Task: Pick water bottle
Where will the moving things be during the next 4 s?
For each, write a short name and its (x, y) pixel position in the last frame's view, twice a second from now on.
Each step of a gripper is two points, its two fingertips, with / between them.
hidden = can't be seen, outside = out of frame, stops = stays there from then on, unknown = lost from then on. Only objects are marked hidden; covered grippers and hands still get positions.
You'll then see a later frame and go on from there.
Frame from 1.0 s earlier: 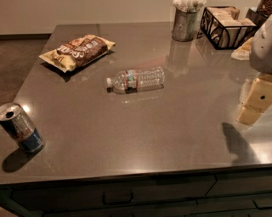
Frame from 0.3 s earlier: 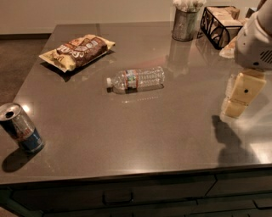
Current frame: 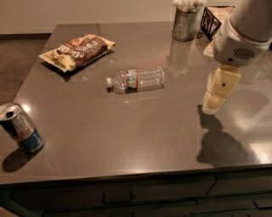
clear plastic water bottle: (137, 79) (137, 79) (137, 79) (137, 79) (137, 79) (137, 79) (136, 78) (129, 66) (122, 55)
robot gripper: (208, 112)/(210, 88) (184, 104)/(185, 82) (163, 98)/(164, 78) (154, 96)/(154, 76) (149, 96)/(148, 75) (143, 92)/(143, 75) (140, 86)/(139, 76) (134, 75)/(133, 64) (128, 63)/(127, 51)

